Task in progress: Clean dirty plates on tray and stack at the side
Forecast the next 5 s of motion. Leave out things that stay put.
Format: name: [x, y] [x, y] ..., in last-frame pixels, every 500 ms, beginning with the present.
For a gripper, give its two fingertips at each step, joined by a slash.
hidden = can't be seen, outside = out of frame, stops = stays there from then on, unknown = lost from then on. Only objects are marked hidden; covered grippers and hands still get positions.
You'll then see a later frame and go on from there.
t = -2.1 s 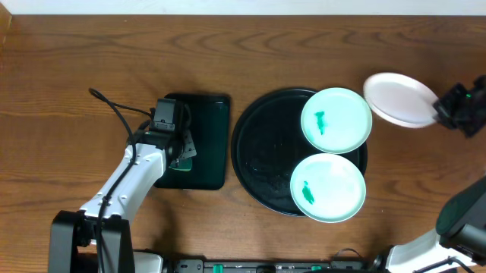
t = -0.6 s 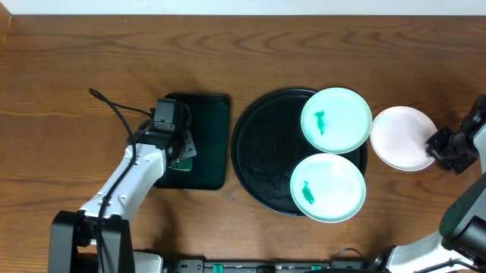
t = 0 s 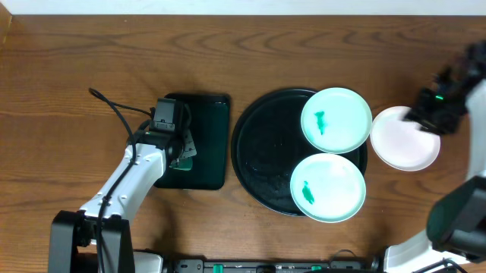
robot's right gripper: [399, 118]/[414, 126] [289, 118]/[305, 115] [236, 155]/[249, 146] [235, 169]/[246, 162] [236, 172]/[243, 168] [233, 175]/[239, 171] [237, 176]/[238, 175] stops

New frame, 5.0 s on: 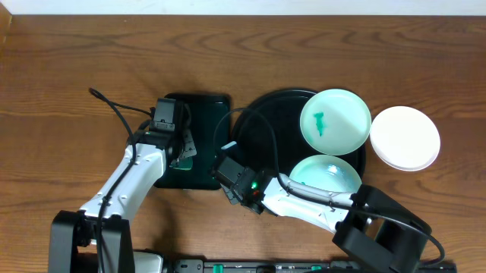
green sponge: [181, 159] [181, 159] [181, 159] [181, 159] [185, 159] [198, 161] [210, 163] [213, 164] [210, 162] stops
robot's left gripper: [177, 147]/[179, 147] [177, 147]/[179, 147] [177, 147]/[179, 147] [177, 147]/[179, 147] [183, 147]/[185, 147] [196, 149]/[198, 149] [211, 151]/[213, 151] [214, 152]/[216, 152] [208, 148]/[210, 148] stops
robot's right gripper: [235, 178]/[237, 177] [234, 178]/[236, 177] [228, 184]/[235, 180] [240, 161]/[256, 154] [307, 140]/[329, 141] [344, 133]/[365, 138] [344, 133]/[365, 138] [344, 134]/[366, 139] [351, 125]/[377, 129] [358, 108]/[378, 111] [357, 118]/[369, 119]

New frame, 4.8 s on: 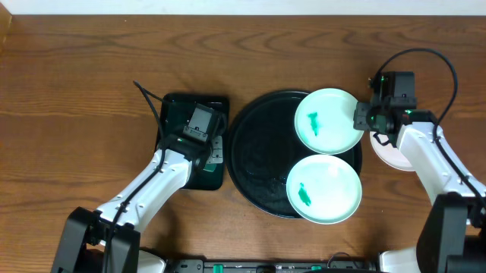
mint green plate: [330, 121] [330, 121] [330, 121] [329, 121] [325, 121] [309, 122] [296, 125] [284, 128] [280, 130] stops
robot's right gripper: [357, 114]/[372, 116] [356, 124]/[366, 125] [360, 125]/[366, 125] [361, 125]/[365, 125] [360, 125]/[360, 125] [345, 124]/[345, 124] [317, 135]/[317, 135] [310, 138]/[314, 139] [311, 128]/[327, 131] [316, 118]/[330, 119] [314, 121]/[321, 121]

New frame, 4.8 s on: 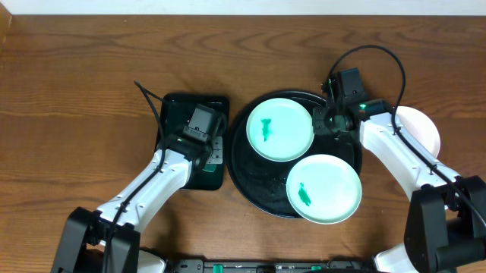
green sponge: [207, 161] [207, 161] [207, 161] [206, 160] [198, 157] [191, 154] [190, 151] [193, 148] [193, 149] [190, 139] [191, 148]
robot's left gripper: [205, 147]/[207, 147] [206, 147]/[207, 147] [206, 147]/[207, 147] [206, 147]/[207, 147] [206, 147]/[207, 147] [199, 152]/[200, 152] [184, 125]/[186, 124] [192, 135]/[193, 135] [193, 137]/[194, 137] [188, 125]/[190, 125] [190, 138]/[191, 138]
robot's right gripper: [317, 121]/[325, 121] [313, 128]/[317, 128] [313, 129]/[315, 129] [313, 129]/[314, 129] [313, 130]/[314, 130] stops

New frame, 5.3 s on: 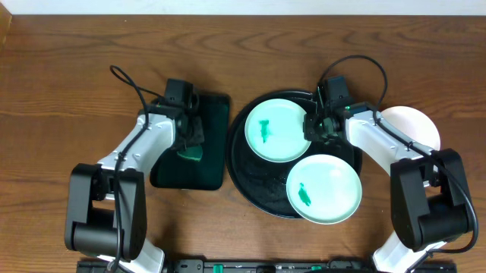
green sponge: [191, 150] [181, 130] [178, 135] [179, 137] [178, 134] [191, 128] [229, 126] [253, 127] [259, 134] [259, 137] [269, 138]
robot's left gripper: [189, 137]/[190, 137] [176, 115]/[178, 115] [172, 120]/[174, 120] [175, 121]/[176, 121] [176, 123]/[177, 122] [183, 119]/[185, 118] [225, 109]/[227, 109] [256, 116]/[257, 116] [257, 124]/[259, 123] [259, 126]/[260, 125] [273, 127]/[275, 127]

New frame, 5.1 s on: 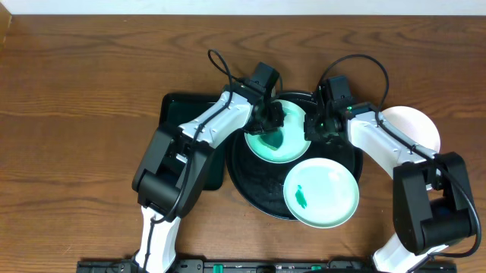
green sponge: [271, 138] [271, 131] [259, 129] [257, 134] [262, 140] [265, 132] [265, 125] [261, 132] [260, 140] [269, 140] [284, 136]
robot's left gripper: [276, 128]/[278, 128] [279, 124]/[281, 123] [255, 114]/[257, 113] [253, 126]/[255, 126] [265, 131]/[267, 131] [279, 126]/[281, 126] [264, 110]/[265, 110] [261, 119]/[263, 119] [263, 129]/[264, 129] [281, 133]/[283, 133] [286, 122]/[287, 122]
robot's right gripper: [310, 129]/[310, 129] [308, 129]/[308, 129] [305, 129]/[305, 129] stops

